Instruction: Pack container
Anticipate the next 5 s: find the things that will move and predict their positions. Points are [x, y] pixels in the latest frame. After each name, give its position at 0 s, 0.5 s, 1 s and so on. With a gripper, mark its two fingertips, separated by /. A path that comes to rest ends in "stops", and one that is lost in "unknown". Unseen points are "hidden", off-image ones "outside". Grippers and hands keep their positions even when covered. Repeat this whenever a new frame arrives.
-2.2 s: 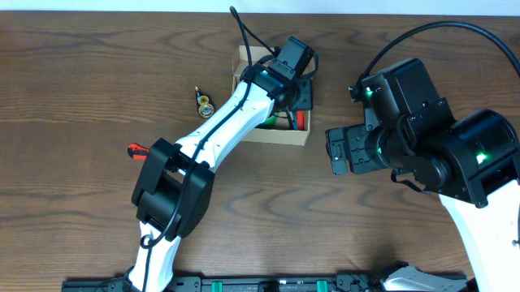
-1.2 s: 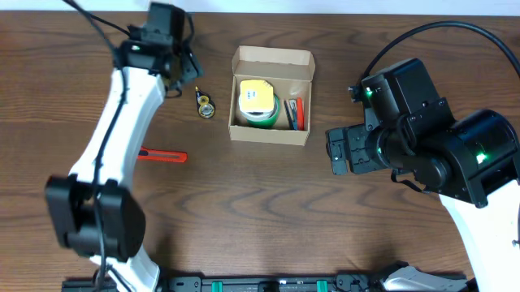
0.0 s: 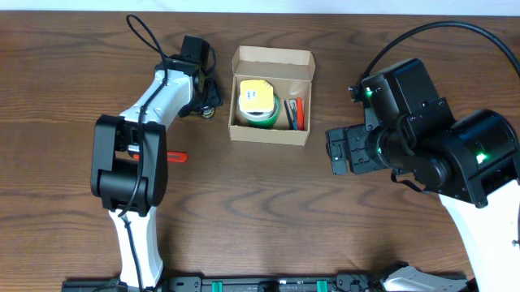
black and yellow correction tape: [205, 104] [205, 104] [205, 104] [205, 104] [203, 98] [200, 92] [201, 78] [262, 88] [288, 114] stops
robot's left gripper: [191, 108]/[213, 102] [192, 107]/[213, 102] [193, 106]/[212, 101] [192, 107]/[211, 103] [194, 107]/[208, 104] [190, 97]/[203, 94] [193, 74]/[206, 71] [261, 79]/[274, 80] [285, 107]/[296, 109] [288, 105]/[299, 108] [279, 98]/[297, 102]

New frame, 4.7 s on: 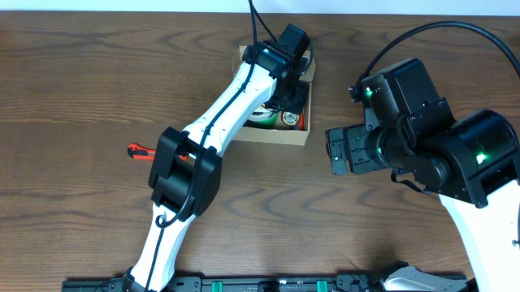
red utility knife: [157, 154] [157, 154] [157, 154] [157, 154] [157, 154] [158, 152] [159, 151] [160, 149] [158, 133] [236, 78] [271, 102]
robot's left gripper: [286, 105]/[300, 108] [266, 83]/[284, 86] [129, 85]/[141, 78] [127, 162]/[147, 139] [146, 179]/[164, 151] [151, 161]/[166, 134] [154, 163]/[168, 140] [159, 154]/[163, 148] [159, 130]/[161, 128] [232, 75]/[234, 73] [267, 102]/[269, 99]

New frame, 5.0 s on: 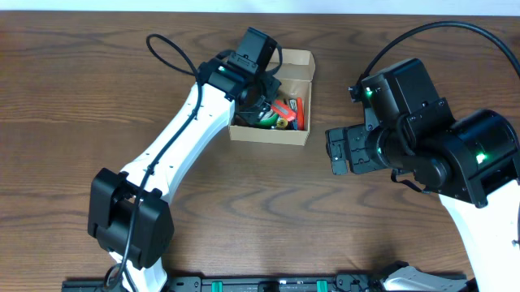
red utility knife: [271, 102] [274, 105] [276, 108] [274, 110] [273, 112] hidden hidden hidden [263, 127] stops
robot's left gripper: [267, 102]/[269, 99] [275, 114]/[276, 111] [272, 110]/[273, 107] [270, 114]/[270, 111] [270, 118]/[271, 110] [269, 128]/[273, 101] [267, 86]/[269, 82] [197, 66]/[198, 65] [189, 84]/[189, 84] [206, 85]/[206, 85] [215, 57]/[216, 57]
robot's right gripper: [330, 147]/[382, 137] [330, 147]/[382, 137] [330, 147]/[382, 137] [330, 147]/[382, 137] [329, 147]/[382, 137] [330, 147]/[382, 137] [329, 147]/[382, 137] [329, 147]/[382, 137] [326, 140]/[378, 129] [313, 89]/[351, 83] [332, 71]/[332, 71]

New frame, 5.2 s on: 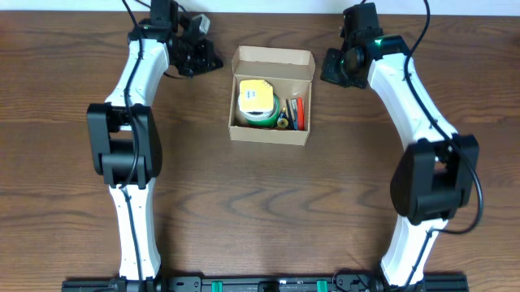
cardboard box with lid: [271, 97] [271, 96] [271, 92] [268, 84] [266, 79] [264, 78] [265, 80] [270, 98] [272, 105] stops
robot's left gripper: [221, 64]/[222, 64] [227, 68]/[228, 68] [227, 66]/[228, 66] [225, 61]/[225, 60] [220, 50]/[220, 50] [227, 33]/[227, 33] [231, 33]/[231, 33] [259, 66]/[259, 66] [235, 98]/[236, 99] [246, 137]/[247, 137] [246, 144]/[246, 144]
robot's right gripper: [330, 75]/[330, 75] [311, 77]/[311, 77] [301, 64]/[301, 64] [299, 57]/[299, 57] [298, 51]/[298, 51] [298, 42]/[298, 42] [308, 42]/[308, 42] [317, 31]/[317, 31] [310, 59]/[310, 59] [301, 88]/[301, 88] [301, 106]/[301, 106]

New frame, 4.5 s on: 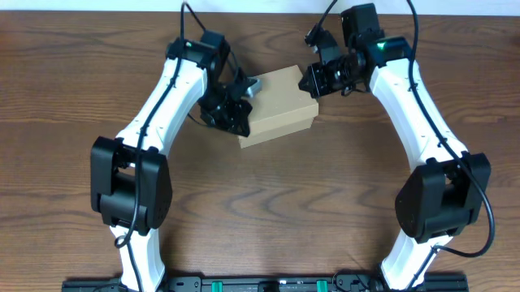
robot's left gripper: [246, 137]/[247, 137] [246, 144]/[246, 144] [243, 122]/[244, 122] [240, 138]/[240, 138] [225, 118]/[225, 118] [171, 97]/[172, 97] [170, 96]/[171, 96] [171, 96]/[171, 96] [170, 95]/[170, 95] [177, 113]/[177, 113] [181, 153]/[207, 164]
robot's right gripper: [301, 88]/[301, 88] [301, 106]/[301, 106] [300, 106]/[300, 106] [300, 105]/[300, 105] [328, 89]/[328, 89] [317, 103]/[317, 103] [315, 104]/[315, 104] [311, 108]/[311, 108] [311, 110]/[311, 110] [344, 92]/[344, 92] [320, 150]/[357, 146]

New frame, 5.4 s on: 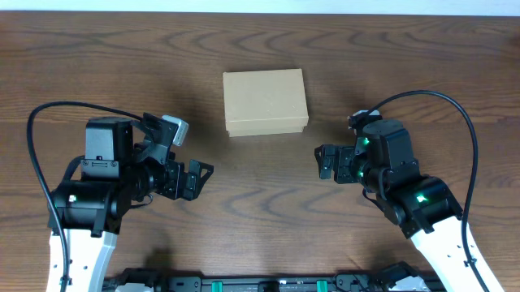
robot's left gripper: [176, 155]/[212, 169] [142, 167]/[186, 183] [128, 172]/[171, 173] [134, 173]/[173, 171] stops
robot's right gripper: [317, 151]/[357, 149] [317, 151]/[357, 149] [317, 151]/[357, 150] [317, 152]/[357, 150] [317, 152]/[357, 150] [317, 152]/[357, 150] [319, 164]/[360, 158] [321, 198]/[359, 182] stops

